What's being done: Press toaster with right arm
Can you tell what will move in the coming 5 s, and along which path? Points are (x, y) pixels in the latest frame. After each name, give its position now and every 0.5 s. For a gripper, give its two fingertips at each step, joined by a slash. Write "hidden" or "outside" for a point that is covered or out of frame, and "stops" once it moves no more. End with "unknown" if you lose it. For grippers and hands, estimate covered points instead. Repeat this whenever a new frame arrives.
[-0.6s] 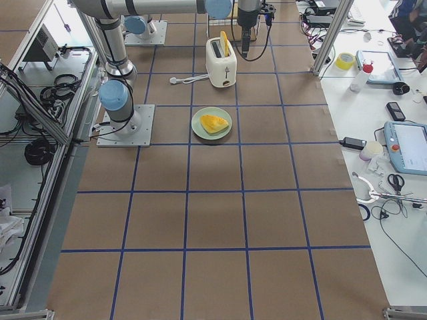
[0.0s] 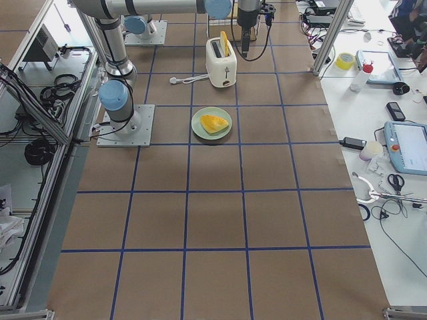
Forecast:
black robot gripper: (244, 57)/(246, 57) (244, 57)/(246, 57) (244, 57)/(246, 57) (244, 54)/(246, 54) (243, 52)/(245, 52) (242, 52)/(244, 52) (239, 55)/(241, 55) (233, 63)/(235, 63) (230, 67)/(232, 67) (228, 71)/(230, 71) (228, 72)/(230, 72)

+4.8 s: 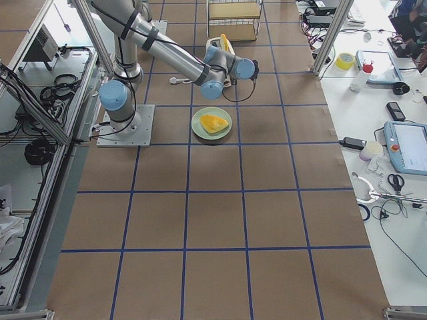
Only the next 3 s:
black robot gripper: (228, 73)/(230, 73) (228, 71)/(230, 71) (228, 69)/(230, 69) (228, 67)/(230, 67) (233, 60)/(235, 60) (238, 55)/(240, 55) (240, 54)/(242, 54)

